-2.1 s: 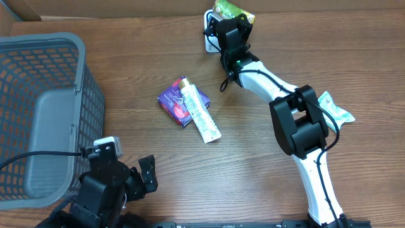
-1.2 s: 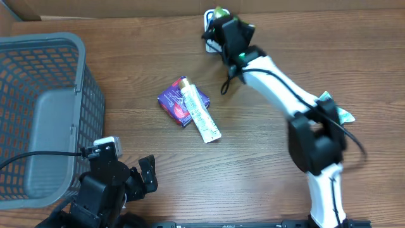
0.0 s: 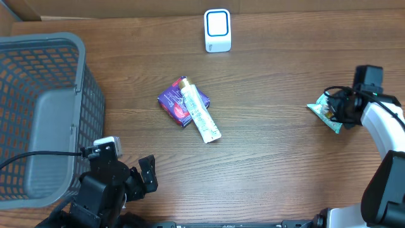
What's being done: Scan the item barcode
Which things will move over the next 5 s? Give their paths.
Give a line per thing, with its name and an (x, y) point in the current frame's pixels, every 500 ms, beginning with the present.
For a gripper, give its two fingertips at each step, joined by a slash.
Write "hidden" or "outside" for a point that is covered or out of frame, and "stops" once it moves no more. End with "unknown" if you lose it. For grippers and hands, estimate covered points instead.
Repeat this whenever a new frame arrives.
green snack packet: (344, 110) (350, 102) (351, 100) (351, 100) (351, 100) (351, 100) (351, 100) hidden hidden (351, 100) (351, 100)
white tube with gold cap: (200, 111) (200, 111) (200, 111) (200, 111) (200, 111) (209, 102) (224, 87) (239, 72) (243, 54) (249, 12) hidden
robot's right gripper: (333, 106)/(336, 111) (308, 78)/(325, 91) (227, 102)/(246, 95) (206, 126)/(222, 115) (198, 130)/(208, 123) (203, 129)/(205, 128) (226, 102)/(228, 101) (236, 105)/(236, 103) (235, 87)/(236, 86) (244, 25)/(246, 25) (231, 16)/(233, 15)

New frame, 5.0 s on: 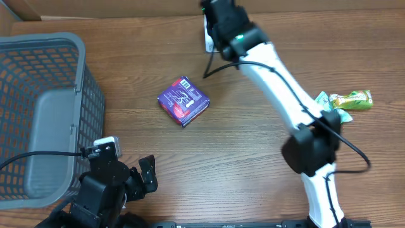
white tube with gold cap: hidden (232, 19) (233, 27) (234, 26) (235, 26) hidden (328, 18) (348, 70) (341, 81) (340, 85) (340, 85)
robot's right gripper: (231, 17)/(233, 16) (245, 27)/(246, 25) (247, 35)/(248, 33) (248, 28)/(249, 26) (248, 36)/(249, 35) (237, 21)/(239, 19) (324, 42)/(326, 43) (329, 77)/(331, 79) (319, 63)/(328, 83) (306, 51)/(315, 67) (213, 74)/(231, 80)

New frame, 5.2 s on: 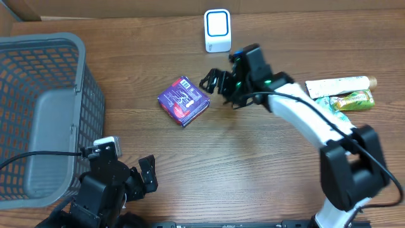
purple packet: (184, 101) (184, 101) (185, 103) (189, 109) (190, 110) (189, 110) (187, 110) (185, 110) (192, 112) (220, 77) (223, 73)
robot's right gripper: (199, 86)/(222, 96) (183, 109)/(199, 115) (191, 111)/(198, 112) (222, 105)/(238, 103) (204, 103)/(226, 108) (197, 112)/(214, 115) (193, 112)/(207, 117) (189, 115)/(202, 119) (202, 118)/(202, 118) (234, 83)/(235, 83) (237, 81)/(238, 81)

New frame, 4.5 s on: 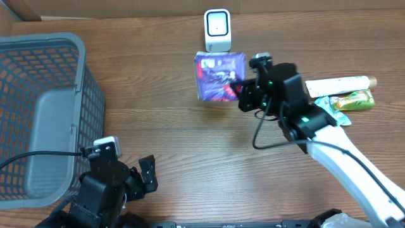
purple packet: (220, 77) (223, 73) (228, 37) (246, 1) (239, 6) (234, 9) (230, 9) (223, 7) (218, 6) (260, 17) (338, 70)
robot's right gripper: (234, 83)/(235, 83) (237, 81)/(238, 81) (240, 90)/(241, 89) outside (248, 4)/(248, 3) (238, 15)/(238, 14) (237, 10)/(237, 9) (231, 19)/(231, 18) (225, 8)/(225, 7) (270, 33)/(271, 32) (357, 79)/(357, 79)

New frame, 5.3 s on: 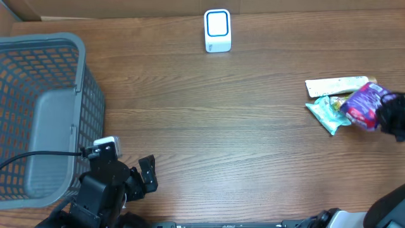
purple packet: (366, 106) (365, 115) (370, 123) (374, 129) stops
robot's left gripper: (112, 169)/(150, 159) (112, 169)/(150, 159) (112, 169)/(150, 159) (112, 169)/(150, 159) (112, 169)/(150, 159) (112, 169)/(150, 159) (112, 169)/(150, 159) (112, 169)/(150, 159) (112, 169)/(150, 159) (112, 169)/(150, 159) (117, 118)/(156, 116)
robot's right gripper: (376, 117)/(377, 118) (364, 119)/(369, 134) (396, 84)/outside (327, 98)/(355, 102) (316, 115)/(345, 121) (320, 100)/(359, 96) (299, 126)/(335, 119) (292, 133)/(326, 127) stops

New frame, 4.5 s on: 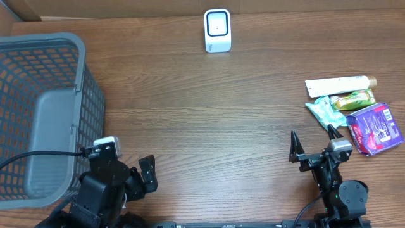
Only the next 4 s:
robot's left gripper: (112, 169)/(150, 159) (117, 118)/(156, 116) (120, 115)/(159, 127) (121, 126)/(157, 135) (125, 130)/(159, 138) stops

